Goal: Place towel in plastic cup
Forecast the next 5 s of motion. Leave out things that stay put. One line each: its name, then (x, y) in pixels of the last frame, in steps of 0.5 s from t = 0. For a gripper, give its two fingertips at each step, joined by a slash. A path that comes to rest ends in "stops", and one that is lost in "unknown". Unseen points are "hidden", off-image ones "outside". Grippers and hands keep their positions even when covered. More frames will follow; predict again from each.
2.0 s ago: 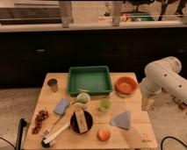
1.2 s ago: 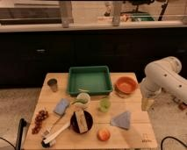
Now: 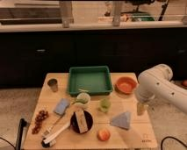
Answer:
robot's right gripper: (139, 113)/(133, 92) (136, 116)/(129, 95) (132, 121)/(125, 100) (129, 125)/(122, 104) (127, 127)/(120, 107) (127, 128)/(120, 108) (127, 128)/(119, 108) (128, 127)/(119, 108) (128, 126)/(119, 108) (129, 127)/(120, 109) (129, 128)/(119, 110)

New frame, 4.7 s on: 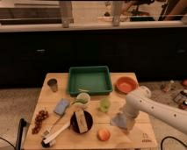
blue-gray folded towel: (122, 121) (120, 119) (119, 118) (118, 117) (117, 116) (116, 114) (115, 113) (113, 111) (112, 108) (111, 105) (109, 102)
robot's right gripper: (129, 128)/(119, 109) (128, 129)/(119, 111) (124, 125)/(120, 117) (123, 121)/(122, 120) (123, 120)/(122, 119) (124, 118)/(123, 117) (117, 114)/(117, 112) (114, 110)/(114, 109) (109, 107)/(109, 106) (105, 104)/(105, 103) (102, 101)/(101, 100)

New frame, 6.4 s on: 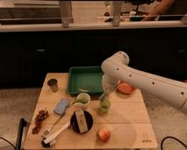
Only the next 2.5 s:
blue-gray folded towel: (105, 94) (108, 94) (108, 94) (107, 95) (107, 98) (106, 100)
robot's right gripper: (107, 93)/(106, 92) (109, 92)/(108, 91) (110, 92)/(108, 91) (113, 98)/(103, 89) (115, 102)/(100, 89) (114, 104)/(100, 91)

